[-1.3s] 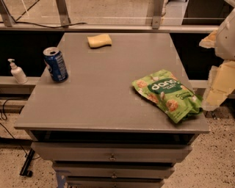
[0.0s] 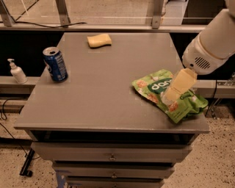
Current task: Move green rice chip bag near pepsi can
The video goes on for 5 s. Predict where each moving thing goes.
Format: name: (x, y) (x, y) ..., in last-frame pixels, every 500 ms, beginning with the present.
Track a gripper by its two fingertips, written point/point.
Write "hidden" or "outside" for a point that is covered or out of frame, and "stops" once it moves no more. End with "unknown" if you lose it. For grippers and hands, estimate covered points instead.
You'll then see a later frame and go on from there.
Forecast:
green rice chip bag: (170, 95) (170, 95) (170, 95) (155, 84) (130, 76) (100, 79) (84, 79) (78, 78) (78, 78) (78, 80) (79, 82)
blue pepsi can: (56, 65) (56, 65) (56, 65) (56, 65) (56, 65) (56, 65) (56, 65) (55, 64) (52, 64) (50, 63) (50, 63)
robot gripper: (166, 102)/(185, 60) (163, 105)/(180, 69) (160, 108)/(176, 79) (151, 93)/(158, 81) (130, 83)/(134, 77) (104, 88)/(107, 80) (89, 87)/(92, 79) (83, 85)/(86, 77) (83, 84)/(86, 77) (83, 87)/(86, 75) (84, 94)/(88, 69)

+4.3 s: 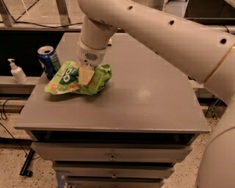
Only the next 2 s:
robot gripper: (83, 84)/(85, 77) (84, 91)/(87, 71) (84, 98)/(89, 65) (101, 82)/(107, 44) (117, 67)/(126, 23)

